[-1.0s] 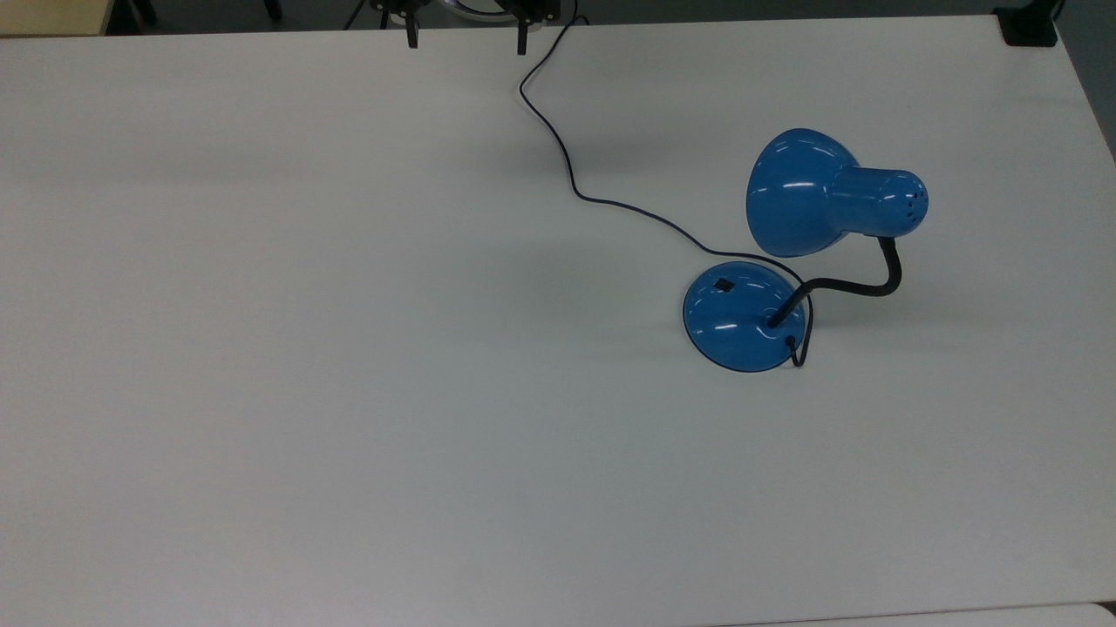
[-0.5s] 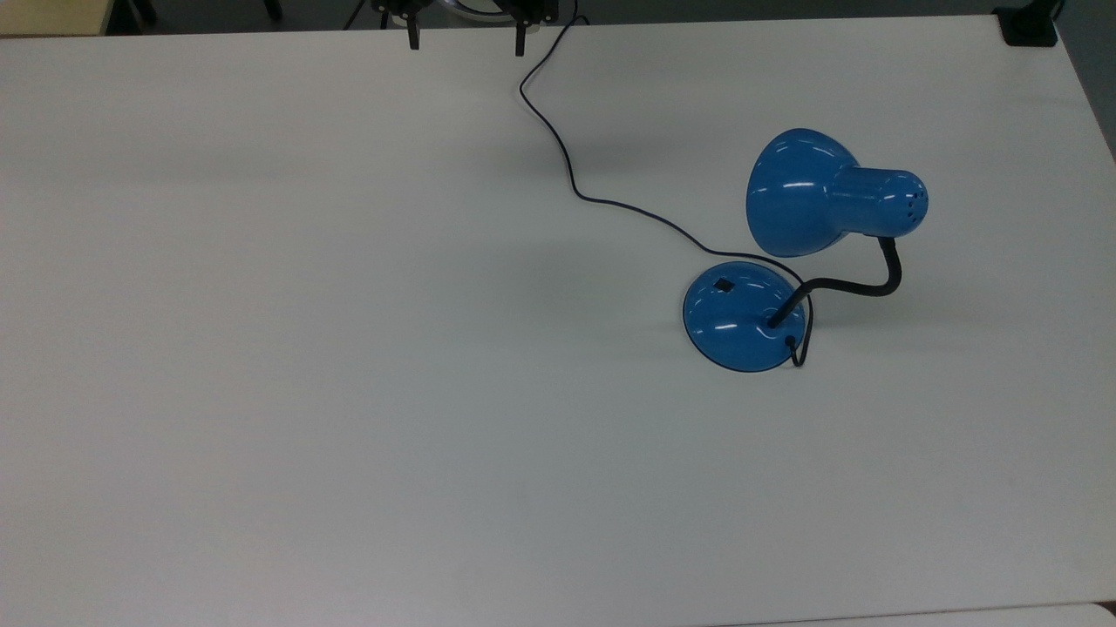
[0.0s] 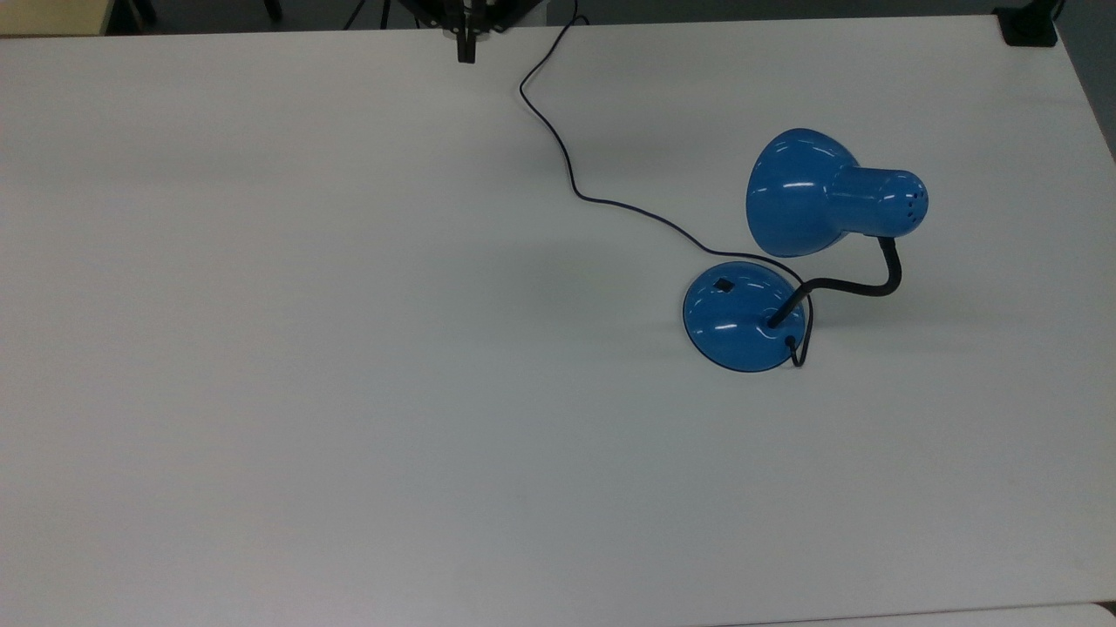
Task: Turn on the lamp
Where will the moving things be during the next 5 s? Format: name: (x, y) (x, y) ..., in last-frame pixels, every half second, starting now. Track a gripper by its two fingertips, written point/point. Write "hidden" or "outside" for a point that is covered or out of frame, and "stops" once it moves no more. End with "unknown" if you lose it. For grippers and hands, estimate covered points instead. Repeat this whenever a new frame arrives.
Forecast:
gripper: (466, 55)/(470, 55) (476, 71)/(477, 71) (617, 140)/(618, 140) (640, 208)/(641, 208) (686, 253)/(686, 253) (722, 276)/(723, 276) (729, 283)/(729, 282) (729, 287)/(730, 286) stops

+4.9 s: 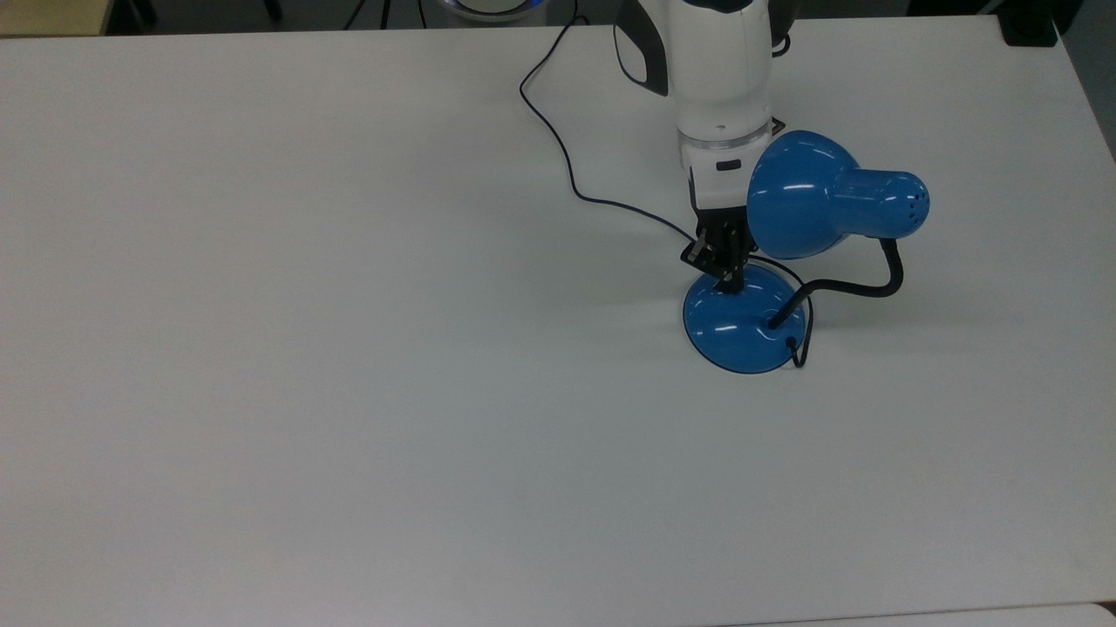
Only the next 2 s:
gripper: (733, 292)/(734, 292) (734, 294)/(735, 294) (702, 268)/(702, 267) (569, 166)/(569, 166) (471, 80)/(479, 81)

